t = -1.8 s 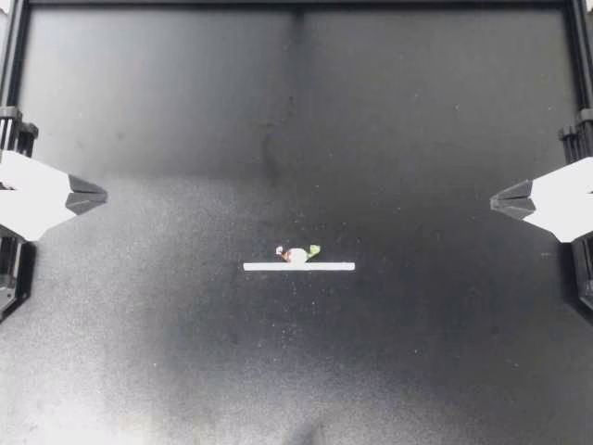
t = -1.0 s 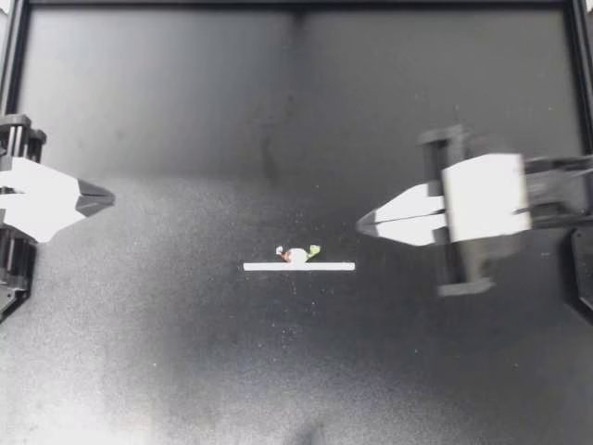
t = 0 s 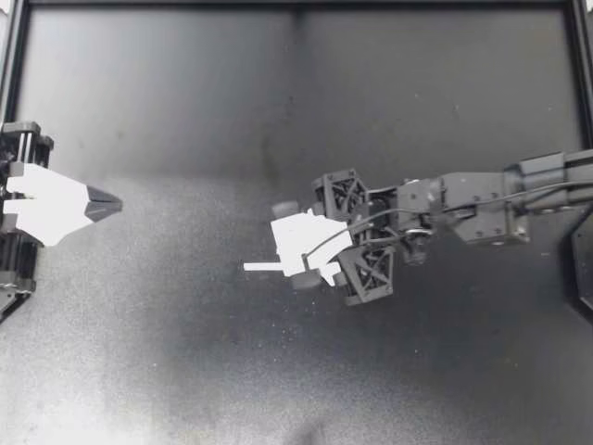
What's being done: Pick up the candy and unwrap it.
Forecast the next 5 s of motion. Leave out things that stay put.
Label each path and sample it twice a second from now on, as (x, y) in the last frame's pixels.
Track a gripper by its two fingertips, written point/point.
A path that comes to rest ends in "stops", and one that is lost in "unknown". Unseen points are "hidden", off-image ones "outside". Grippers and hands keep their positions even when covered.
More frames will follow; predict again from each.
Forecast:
robot's left gripper: (101, 199)/(100, 202) (102, 200)/(102, 203) (102, 201)/(102, 204) (112, 205)/(112, 208) (165, 196)/(163, 238) (217, 201)/(215, 252) (249, 211)/(246, 262) (250, 237)/(249, 248) (239, 240)/(239, 241) stops
robot's right gripper: (326, 270)/(313, 228) (323, 273)/(311, 233) (323, 264)/(318, 246) (317, 247)/(317, 246) (323, 246)/(323, 245) (318, 253)/(318, 253) (311, 251)/(311, 250) (311, 250)/(311, 249) (319, 247)/(319, 247) (326, 245)/(326, 245) (329, 244)/(329, 244)

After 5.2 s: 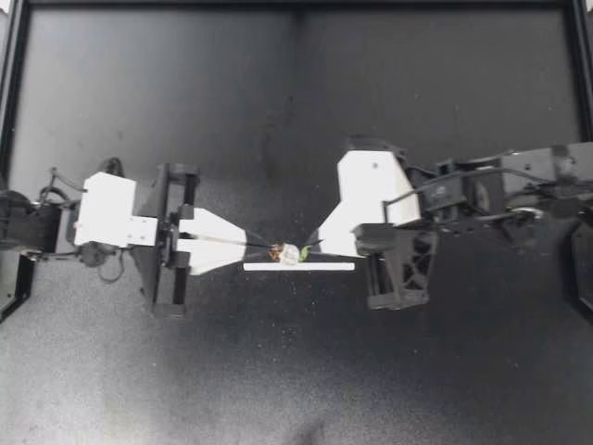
wrapped candy: (289, 253) (287, 245) (289, 240) (294, 233) (291, 225) (286, 221) stops
robot's left gripper: (251, 240)/(251, 240) (245, 235)/(245, 235) (243, 232)/(243, 232) (260, 224)/(260, 224) (249, 213)/(249, 214) (243, 214)/(243, 214) (243, 214)/(243, 214) (244, 214)/(244, 214) (244, 215)/(244, 215) (241, 204)/(243, 232) (251, 187)/(258, 238)
robot's right gripper: (320, 244)/(320, 244) (326, 243)/(326, 243) (333, 237)/(333, 236) (328, 222)/(328, 222) (326, 223)/(326, 221) (309, 238)/(311, 182) (287, 236)/(290, 182) (285, 231)/(287, 193) (284, 212)/(284, 211) stops

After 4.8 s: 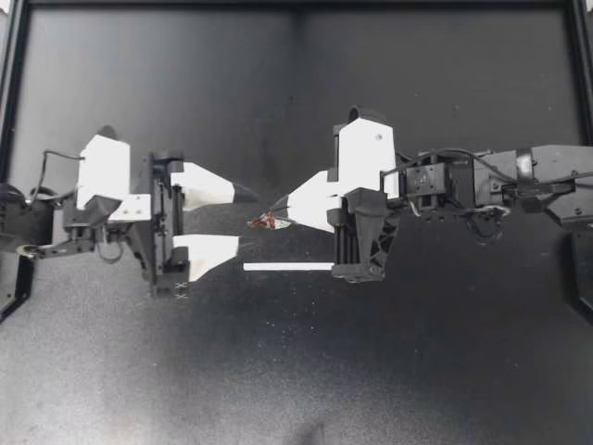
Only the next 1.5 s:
robot's left gripper: (241, 188)/(246, 240) (262, 182)/(271, 232) (257, 177)/(267, 224) (271, 182)/(278, 234)
robot's right gripper: (283, 211)/(283, 211) (282, 226)/(282, 225) (294, 218)/(294, 218) (293, 219)/(293, 218)

